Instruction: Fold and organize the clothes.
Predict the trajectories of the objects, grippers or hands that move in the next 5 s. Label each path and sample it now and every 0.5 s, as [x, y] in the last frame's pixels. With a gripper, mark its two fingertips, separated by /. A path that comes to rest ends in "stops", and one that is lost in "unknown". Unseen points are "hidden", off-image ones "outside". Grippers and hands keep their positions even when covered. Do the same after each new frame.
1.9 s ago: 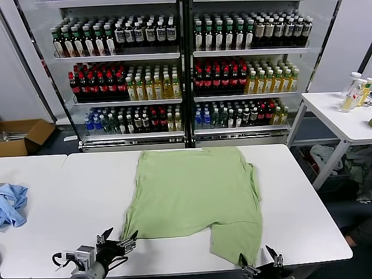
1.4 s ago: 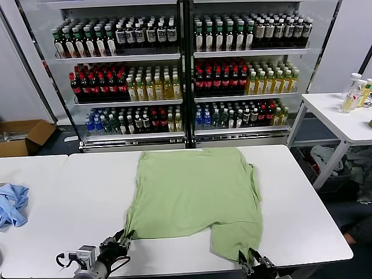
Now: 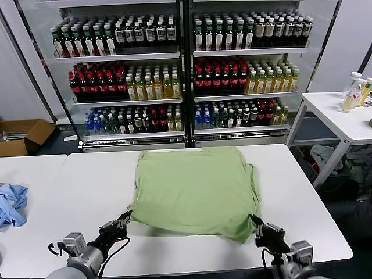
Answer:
light green shirt: [196, 192] [195, 181] [195, 178] [195, 178] [195, 178] [195, 178] [196, 180] [196, 191] [198, 208] stops
robot's left gripper: [132, 208]/[133, 208] [131, 195]/[132, 195] [135, 191]/[136, 191] [129, 191]/[139, 190] [127, 199]/[146, 197] [131, 199]/[141, 198] [137, 203]/[138, 203] [133, 218]/[134, 218] [128, 234]/[132, 234] [117, 214]/[135, 214] [125, 188]/[146, 189]
robot's right gripper: [251, 205]/[249, 206] [249, 182]/[248, 183] [242, 168]/[241, 169] [248, 172]/[237, 177] [265, 192]/[245, 197] [257, 200]/[248, 202] [255, 205]/[253, 206] [261, 220]/[259, 221] [273, 218]/[263, 221] [271, 186]/[249, 192] [254, 167]/[235, 171]

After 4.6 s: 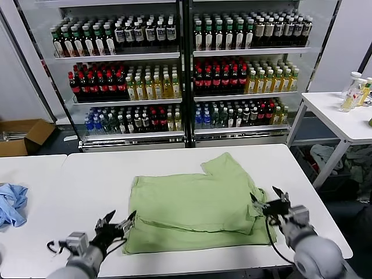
light green shirt: [199, 210] [199, 210] [199, 210] [199, 210] [199, 210] [199, 209] [200, 210] [201, 214] [201, 218] [201, 221] [202, 221]
robot's left gripper: [117, 208]/[137, 208] [127, 184]/[147, 185] [126, 175]/[145, 176] [131, 177]/[143, 177] [139, 179]/[141, 179] [138, 174]/[139, 174] [135, 177]/[136, 177] [137, 196]/[138, 195] [138, 205]/[141, 205] [129, 208]/[145, 209] [132, 215]/[145, 215]
robot's right gripper: [268, 181]/[246, 186] [251, 164]/[232, 168] [242, 158]/[224, 161] [235, 162]/[224, 163] [229, 164]/[227, 164] [232, 157]/[231, 157] [248, 163]/[246, 163] [261, 185]/[260, 185] [266, 201]/[260, 202] [274, 204]/[254, 206] [277, 203]/[253, 206]

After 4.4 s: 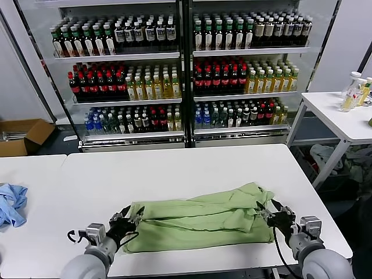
light green shirt: [201, 221] [202, 221] [202, 221] [169, 221] [131, 216] [152, 216] [161, 215] stops
robot's left gripper: [131, 206]/[145, 207] [130, 213]/[146, 214] [138, 219]/[141, 219] [103, 212]/[104, 212] [76, 191]/[78, 191] [134, 189]/[135, 189] [170, 191]/[172, 190] [173, 191]/[184, 192] [126, 200]/[146, 199] [125, 213]/[144, 210] [135, 211]/[143, 208]
robot's right gripper: [273, 203]/[255, 205] [276, 203]/[253, 207] [278, 201]/[254, 205] [277, 196]/[254, 200] [275, 195]/[252, 199] [273, 194]/[250, 199] [270, 194]/[247, 199] [270, 193]/[247, 197] [270, 194]/[247, 198] [273, 193]/[250, 198] [275, 194]/[252, 198]

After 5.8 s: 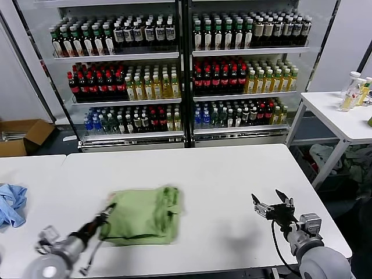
light green shirt: [141, 216] [67, 196] [102, 206] [139, 207] [161, 205] [164, 205] [164, 205] [166, 204] [182, 198] [186, 196] [187, 196]
robot's left gripper: [116, 204]/[117, 203] [62, 173]/[63, 173] [124, 199]/[125, 200] [175, 198]/[177, 198] [191, 186]/[199, 187] [159, 179]/[178, 180] [113, 179]/[135, 177] [102, 180]/[124, 178] [102, 183]/[124, 181] [105, 185]/[128, 183] [108, 187]/[132, 186]
robot's right gripper: [275, 192]/[251, 195] [271, 188]/[248, 191] [273, 189]/[249, 193] [274, 191]/[250, 195] [270, 190]/[246, 194] [243, 191]/[221, 194] [207, 193]/[187, 194] [198, 191]/[190, 191] [210, 177]/[208, 178] [229, 170]/[217, 173] [257, 175]/[232, 180]

